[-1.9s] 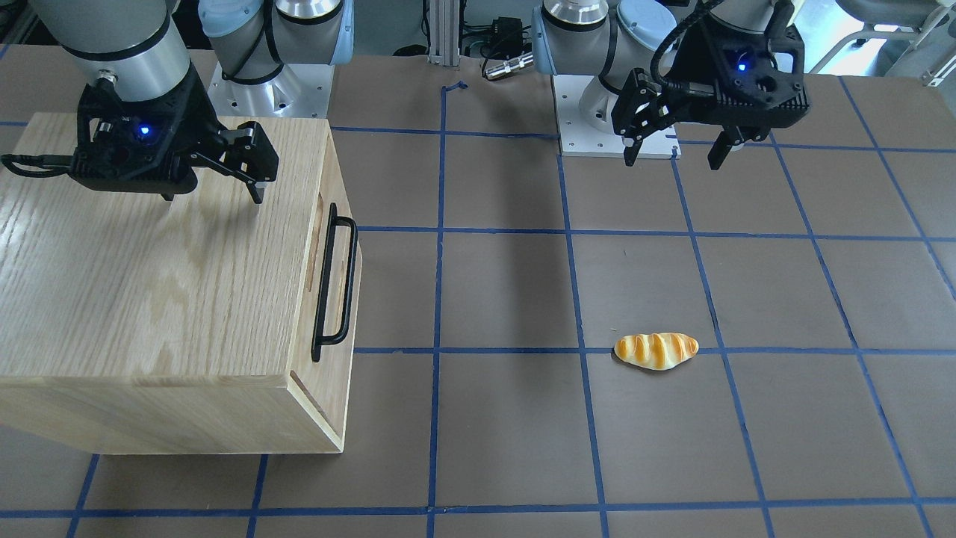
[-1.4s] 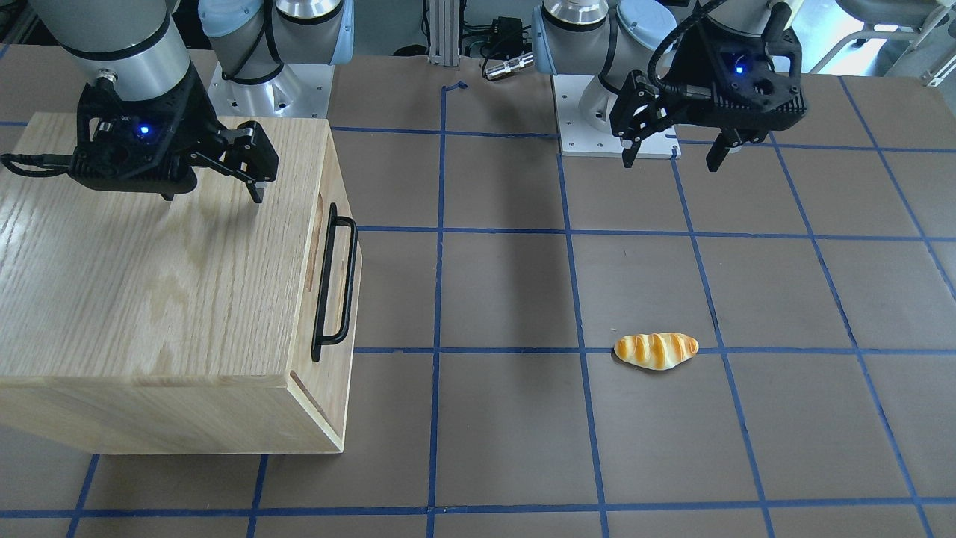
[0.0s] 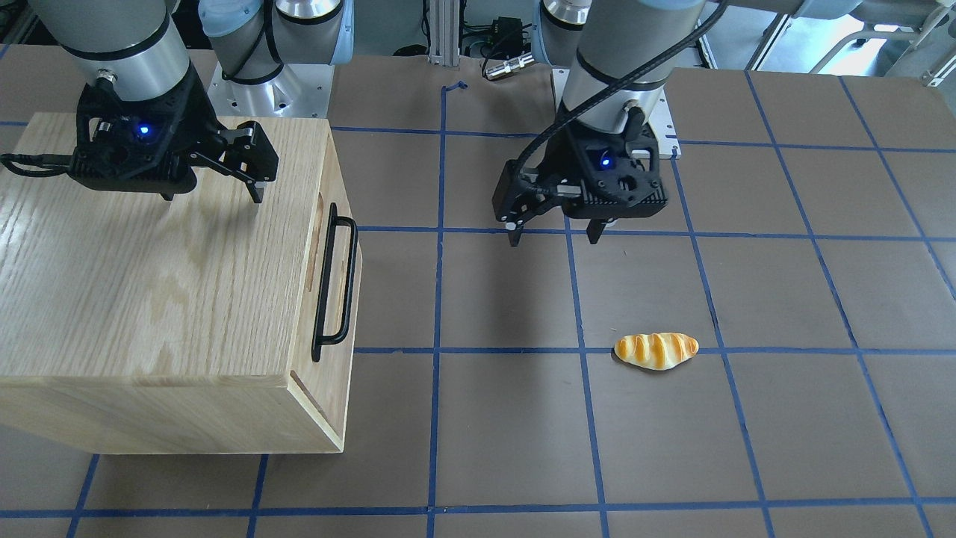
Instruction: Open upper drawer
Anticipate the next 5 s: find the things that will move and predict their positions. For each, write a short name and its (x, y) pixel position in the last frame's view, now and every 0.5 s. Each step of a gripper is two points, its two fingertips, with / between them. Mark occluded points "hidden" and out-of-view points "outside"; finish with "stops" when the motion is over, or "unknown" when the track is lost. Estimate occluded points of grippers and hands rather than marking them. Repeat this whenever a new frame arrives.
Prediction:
robot's left gripper: (586, 238)/(515, 241) (504, 275)/(436, 285) (435, 269)/(372, 288) (403, 257)/(341, 275) (398, 255)/(334, 271) (402, 260)/(337, 270) (403, 264)/(338, 272) (404, 266)/(339, 273) (405, 270)/(340, 275) (409, 275)/(343, 271) (412, 278)/(345, 270)

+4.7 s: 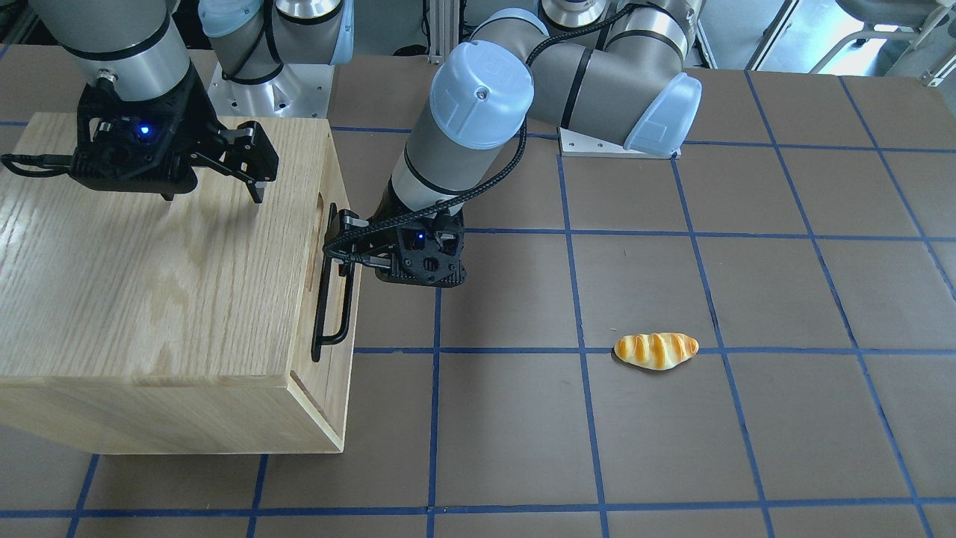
upper wooden drawer with black handle: (299, 275) (303, 275) (307, 275) (320, 275) (333, 275) (342, 275) (348, 275) (355, 275) (361, 275) stops
robot's left gripper: (410, 277)/(344, 271) (412, 279)/(346, 269) (423, 283)/(357, 270) (436, 291)/(371, 274) (449, 297)/(384, 277) (465, 296)/(401, 276) (476, 294)/(413, 274) (484, 291)/(421, 270) (492, 290)/(430, 267) (505, 291)/(443, 266) (519, 287)/(456, 261)

